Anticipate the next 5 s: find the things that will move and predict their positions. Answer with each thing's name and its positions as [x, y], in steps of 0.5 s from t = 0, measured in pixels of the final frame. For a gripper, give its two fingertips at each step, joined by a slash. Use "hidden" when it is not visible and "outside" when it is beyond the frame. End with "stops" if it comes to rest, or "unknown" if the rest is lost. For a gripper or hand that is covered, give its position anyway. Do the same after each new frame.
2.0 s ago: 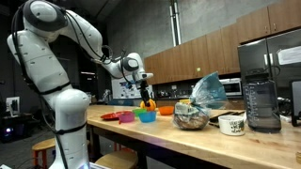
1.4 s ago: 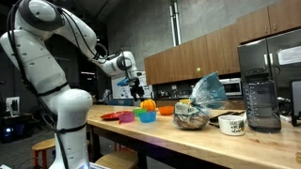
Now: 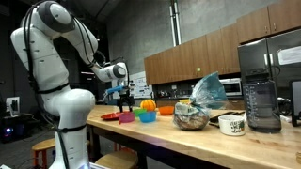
purple plastic bowl: [127, 117] [127, 117] [127, 117] [132, 117] [138, 116] stops
gripper: [131, 112]/[122, 113] [131, 115]/[122, 115] [134, 116]/[125, 116] [138, 116]/[130, 116] [145, 113]/[136, 114] [150, 110]/[141, 111] [150, 107]/[142, 108] [153, 102]/[146, 104] [157, 104]/[152, 105] [160, 108]/[157, 108] [161, 110]/[161, 108]

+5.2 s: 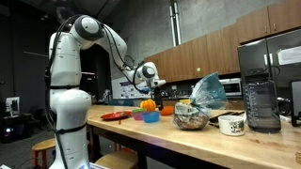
orange plastic bowl: [166, 110] [165, 111] [163, 111] [161, 111] [159, 109] [156, 106] [152, 103] [146, 100] [143, 99] stops
gripper: [161, 111]/[162, 109] [162, 114]/[163, 113] [162, 114]/[162, 113] [160, 112]/[160, 112] [158, 111]/[158, 111] [157, 109]/[157, 109] [155, 104]/[155, 103] [149, 100]/[149, 100] [146, 97]/[146, 97] stops

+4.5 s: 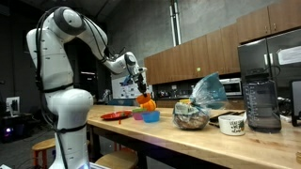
gripper: [146, 97]/[146, 97] [146, 97]/[146, 97] [146, 97]/[146, 97] [144, 99]/[144, 99] [144, 96]/[144, 96] [142, 94]/[142, 94] stops

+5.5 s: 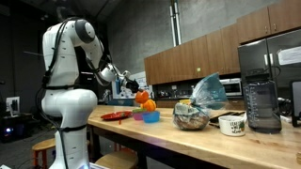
orange plastic bowl: [142, 97] [143, 95] [143, 96] [142, 97] [140, 99] [139, 100] [139, 100] [141, 98] [143, 96] [146, 96] [150, 95]

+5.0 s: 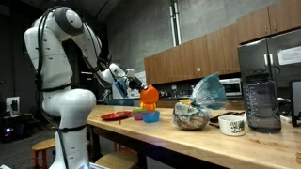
orange plastic bowl: [150, 95] [149, 96] [149, 98] [148, 97] [147, 96] [146, 94] [145, 93] [146, 93] [148, 92] [156, 98] [162, 102]
gripper: [147, 89]/[148, 90] [148, 90]/[148, 90] [147, 91]/[147, 92] [145, 90]/[146, 91] [144, 89]/[144, 90] [141, 88]/[142, 89] [141, 86]/[141, 87] [141, 86]/[141, 87] [145, 86]/[145, 87] [154, 95]/[154, 95] [160, 101]/[160, 101]

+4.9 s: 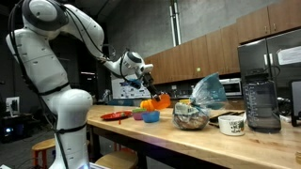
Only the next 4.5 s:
orange plastic bowl: [161, 102] [165, 104] [165, 108] [164, 112] [164, 113] [164, 113] [165, 115] stops
gripper: [159, 100]/[159, 101] [162, 104]/[162, 104] [163, 109]/[163, 109] [160, 114]/[161, 114] [160, 115]/[160, 114] [160, 114]/[160, 114] [160, 113]/[162, 112] [158, 111]/[164, 109] [154, 104]/[158, 102] [147, 99]/[146, 98]

